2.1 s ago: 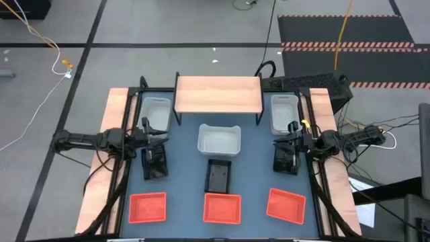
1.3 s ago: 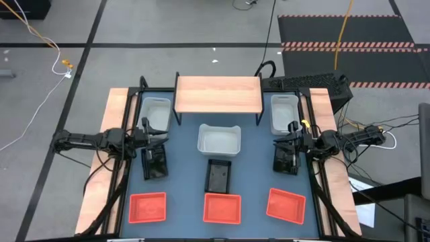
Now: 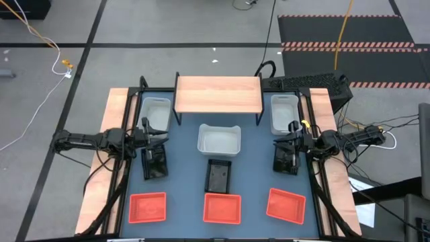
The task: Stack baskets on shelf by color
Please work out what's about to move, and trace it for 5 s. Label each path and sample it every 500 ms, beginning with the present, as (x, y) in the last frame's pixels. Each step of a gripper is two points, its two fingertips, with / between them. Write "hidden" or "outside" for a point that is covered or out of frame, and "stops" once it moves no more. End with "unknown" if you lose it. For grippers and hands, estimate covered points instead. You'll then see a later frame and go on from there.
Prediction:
light grey basket: (285, 114) (285, 114) (285, 114) (285, 114) (285, 114) (285, 107) (285, 94) (285, 81) (267, 84) (249, 88) (246, 86)
robot's left gripper: (168, 134)/(168, 139) (167, 132)/(168, 137) (166, 130)/(168, 135) (158, 119)/(160, 125) (154, 114)/(156, 119) (159, 115)/(162, 120) (166, 108)/(169, 114) (182, 116)/(185, 122) (182, 113)/(184, 119) (180, 115)/(183, 120) (179, 115)/(181, 121)
robot's right gripper: (272, 145)/(272, 143) (273, 138)/(274, 136) (275, 125)/(276, 122) (274, 130)/(279, 122) (277, 132)/(280, 125) (278, 131)/(280, 125) (280, 127)/(280, 126) (277, 95)/(277, 95) (243, 103)/(243, 103) (240, 105)/(240, 105) (244, 101)/(246, 95)

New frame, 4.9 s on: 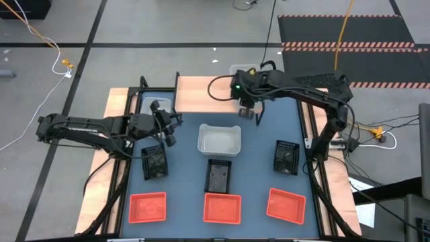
black basket: (286, 157) (286, 157) (286, 157) (287, 156) (288, 158) (282, 132) (271, 101) (213, 71) (211, 81) (216, 85) (218, 88)
robot's left gripper: (180, 115)/(182, 121) (173, 110)/(176, 116) stops
robot's right gripper: (242, 100)/(243, 94) (260, 146)/(261, 139) (279, 173)/(281, 167) (281, 171)/(282, 167) (281, 167)/(281, 167) (278, 133)/(278, 133) (266, 117)/(266, 117) (214, 90)/(214, 90) (210, 98)/(210, 98) (214, 102)/(214, 101) (217, 100)/(218, 97)

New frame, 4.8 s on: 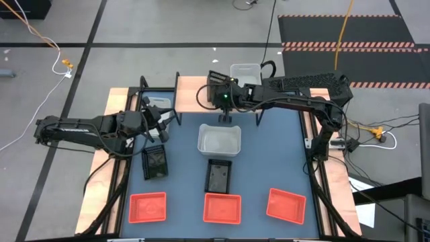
robot's left gripper: (173, 110)/(176, 115) (173, 110)/(176, 115) (173, 109)/(176, 115) (173, 109)/(176, 115) (173, 109)/(176, 115) (173, 109)/(176, 114) (173, 109)/(176, 114) (172, 109)/(175, 115) (175, 113)/(177, 119) (181, 126)/(183, 132) (179, 127)/(180, 134)
robot's right gripper: (217, 101)/(217, 98) (215, 99)/(216, 94) (214, 103)/(214, 98) (217, 99)/(217, 98) (219, 101)/(219, 101) (218, 102)/(218, 101) (215, 102)/(216, 98) (226, 122)/(227, 114) (257, 186)/(259, 179) (264, 195)/(269, 193) (267, 203)/(272, 202)

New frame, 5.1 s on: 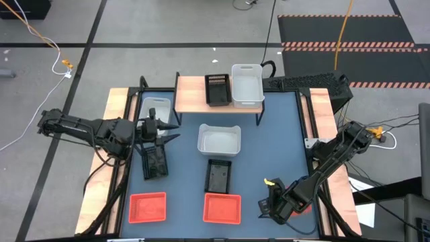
red basket: (292, 201) (265, 196) (207, 183) (189, 94) (191, 78) (193, 85) (190, 89) stops
robot's left gripper: (179, 127)/(180, 134) (179, 128)/(180, 135) (178, 129)/(179, 136) (169, 118)/(172, 124) (166, 109)/(170, 114) (165, 110)/(169, 114) (165, 110)/(169, 114) (168, 114)/(171, 119) (174, 116)/(178, 121) (191, 135)/(194, 139) (194, 136)/(197, 141)
robot's right gripper: (269, 205)/(272, 204) (254, 206)/(254, 206) (210, 198)/(210, 198) (192, 110)/(192, 110) (189, 94)/(189, 94) (189, 99)/(189, 97) (185, 101)/(186, 95) (208, 130)/(207, 123) (228, 154)/(226, 148) (233, 171)/(230, 165) (238, 171)/(237, 169)

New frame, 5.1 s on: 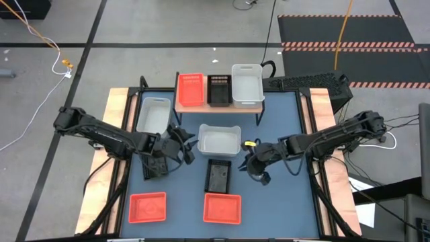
light grey basket: (219, 140) (219, 140) (219, 140) (219, 140) (222, 140) (229, 147) (230, 148) (237, 86) (251, 67) (252, 74) (251, 77)
black basket: (218, 177) (218, 177) (218, 177) (218, 177) (218, 177) (214, 187) stops
red basket: (222, 208) (222, 208) (222, 208) (222, 208) (222, 208) (219, 222) stops
robot's right gripper: (238, 169)/(238, 168) (241, 160)/(240, 158) (243, 155)/(239, 149) (243, 141)/(237, 137) (243, 144)/(239, 142) (246, 161)/(246, 161) (249, 169)/(249, 169) (241, 109)/(241, 109) (250, 84)/(250, 84) (250, 95)/(250, 95) (250, 96)/(250, 93)

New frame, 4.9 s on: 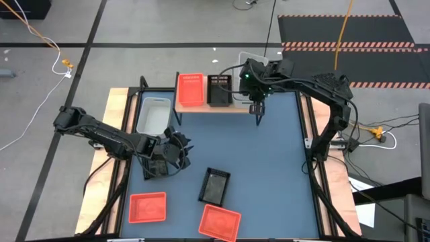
robot's right gripper: (250, 96)/(250, 95) (246, 94)/(247, 86) (235, 128)/(234, 121) (224, 173)/(223, 166) (221, 183)/(221, 177) (224, 170)/(224, 165) (218, 173)/(217, 167) (228, 173)/(224, 172) (225, 160)/(222, 163) (218, 169)/(216, 172) (222, 168)/(220, 172)

